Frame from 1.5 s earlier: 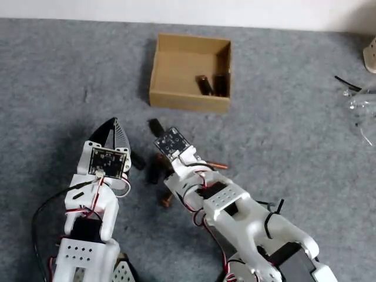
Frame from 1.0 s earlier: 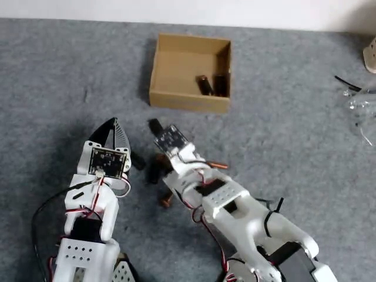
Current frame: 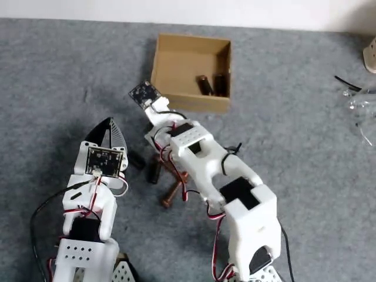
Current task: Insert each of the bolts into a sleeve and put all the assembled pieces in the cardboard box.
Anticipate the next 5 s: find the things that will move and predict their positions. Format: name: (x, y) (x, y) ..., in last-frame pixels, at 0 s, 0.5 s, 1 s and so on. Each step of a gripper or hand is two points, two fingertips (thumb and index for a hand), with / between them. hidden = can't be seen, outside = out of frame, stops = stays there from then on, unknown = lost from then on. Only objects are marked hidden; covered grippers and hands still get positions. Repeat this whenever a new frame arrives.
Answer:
black sleeve: hidden hidden hidden (210, 143) (240, 164) hidden hidden (243, 174) stops
left gripper: (109, 118)/(112, 118) (109, 118)/(112, 118) (109, 118)/(112, 118) (109, 118)/(112, 118) (109, 118)/(112, 118) (109, 118)/(112, 118) (109, 118)/(112, 118) (114, 121)/(117, 122) (123, 132)/(127, 133) (137, 143)/(157, 141) (147, 152)/(181, 143)
right gripper: (148, 135)/(163, 125) (151, 134)/(163, 126) (154, 133)/(163, 126) (197, 145)/(207, 139) (235, 175)/(245, 170) (234, 193)/(244, 187) (234, 195)/(244, 190) (237, 180)/(248, 177) (238, 175)/(249, 174) stops

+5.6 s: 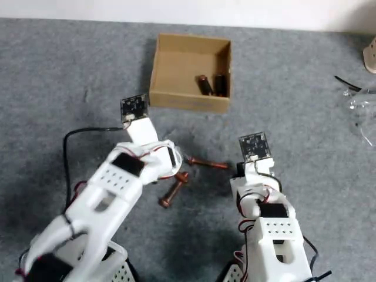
copper bolt: (171, 168) (171, 168) (171, 168) (169, 170) (164, 172) (153, 171) (131, 181) (119, 201) (120, 197) (117, 173) (114, 149)
left gripper: (152, 157)/(184, 149) (154, 163)/(182, 153) (155, 166)/(180, 156) (157, 166)/(173, 161) (159, 163)/(168, 162) (150, 161)/(158, 162) (129, 170)/(137, 172) (117, 190)/(125, 191) (117, 187)/(126, 188) (114, 166)/(122, 167) (111, 145)/(119, 146)

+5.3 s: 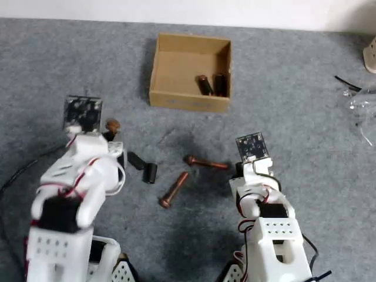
black sleeve: (240, 171) (235, 173) (225, 170) (204, 158) (190, 161) (187, 160) (187, 160) (190, 156) (190, 156) (192, 156) (194, 156)
copper bolt: (113, 135) (111, 134) (110, 128) (117, 116) (155, 131) (168, 135) (174, 137) (183, 147) (185, 150) (189, 155) (193, 156)
left gripper: (109, 132)/(117, 133) (107, 131)/(116, 130) (104, 125)/(113, 122) (108, 115)/(118, 110) (147, 127)/(157, 124) (159, 130)/(169, 128) (163, 131)/(175, 129) (173, 140)/(183, 138) (174, 143)/(185, 142) (166, 140)/(193, 144) (136, 125)/(153, 130)
right gripper: (235, 173)/(246, 171) (230, 175)/(241, 172) (220, 172)/(231, 168) (198, 162)/(210, 155) (184, 164)/(196, 156) (181, 163)/(193, 155) (180, 162)/(193, 153) (183, 160)/(196, 150) (184, 160)/(196, 150) (185, 161)/(199, 150) (186, 159)/(200, 149)

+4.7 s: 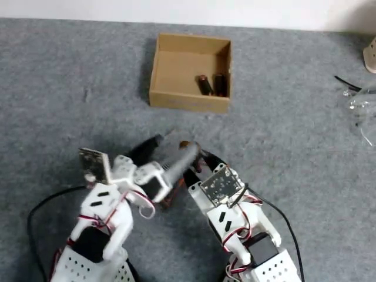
black sleeve: (193, 156) (194, 155) (208, 147) (212, 131) (214, 113) (215, 102) hidden hidden hidden (209, 79) (209, 79)
copper bolt: (192, 157) (194, 156) (208, 147) (212, 131) (214, 113) (215, 102) hidden hidden hidden (210, 83) (210, 83)
bolt and sleeve assembly: (206, 87) (206, 87) (206, 87) (206, 87) (206, 87) (205, 87) (205, 88) (205, 88) (197, 91) (192, 95) (192, 95)
left gripper: (161, 136)/(198, 145) (119, 118)/(123, 120) (119, 122)/(122, 123) stops
right gripper: (186, 161)/(200, 150) (186, 157)/(200, 147) (200, 148)/(214, 140) (205, 132)/(218, 125) (208, 114)/(220, 109) (209, 100)/(221, 95) (208, 92)/(221, 87) (207, 83)/(220, 79) (208, 75)/(225, 69) (219, 61)/(236, 56) (224, 42)/(239, 37)
human hand: outside outside outside outside outside outside outside (292, 280)/(295, 270) (297, 281)/(304, 274) outside outside

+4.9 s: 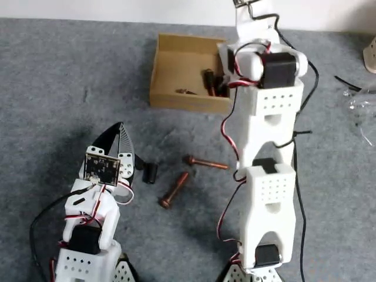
black sleeve: (150, 173) (150, 173) (150, 173) (150, 173) (150, 173) (150, 173) hidden hidden hidden (171, 137) (199, 139)
left gripper: (120, 122)/(123, 123) (120, 122)/(123, 123) (120, 122)/(123, 123) (120, 122)/(123, 123) (116, 122)/(119, 123) (98, 121)/(101, 122) (91, 121)/(94, 122) (89, 121)/(92, 122) (89, 121)/(92, 122) (89, 121)/(92, 122) (98, 121)/(101, 122)
right gripper: (224, 46)/(241, 41) (222, 25)/(231, 25) (224, 50)/(233, 48) (200, 113)/(214, 107) (176, 152)/(194, 144) (143, 169)/(166, 162) (137, 171)/(158, 169) (139, 174)/(157, 173) (144, 173)/(157, 172) (158, 150)/(171, 149) (192, 141)/(206, 140)

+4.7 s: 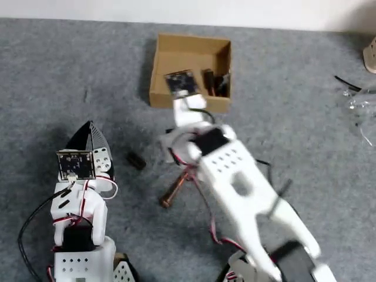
black sleeve: (171, 137) (217, 139) (227, 142) (229, 144) (230, 146) (230, 146) (233, 144) stops
left gripper: (89, 121)/(92, 122) (104, 121)/(107, 122) (120, 126)/(125, 127) (136, 133)/(143, 134) (152, 140)/(160, 140) (176, 146)/(190, 144) (189, 159)/(205, 154) (192, 164)/(210, 155) (193, 165)/(213, 153) (193, 165)/(210, 152) (192, 160)/(199, 152)
right gripper: (165, 139)/(177, 137) (210, 142)/(224, 141) (220, 145)/(235, 143) (222, 147)/(236, 145) (224, 149)/(237, 147) (224, 149)/(237, 147) (226, 147)/(240, 145) stops

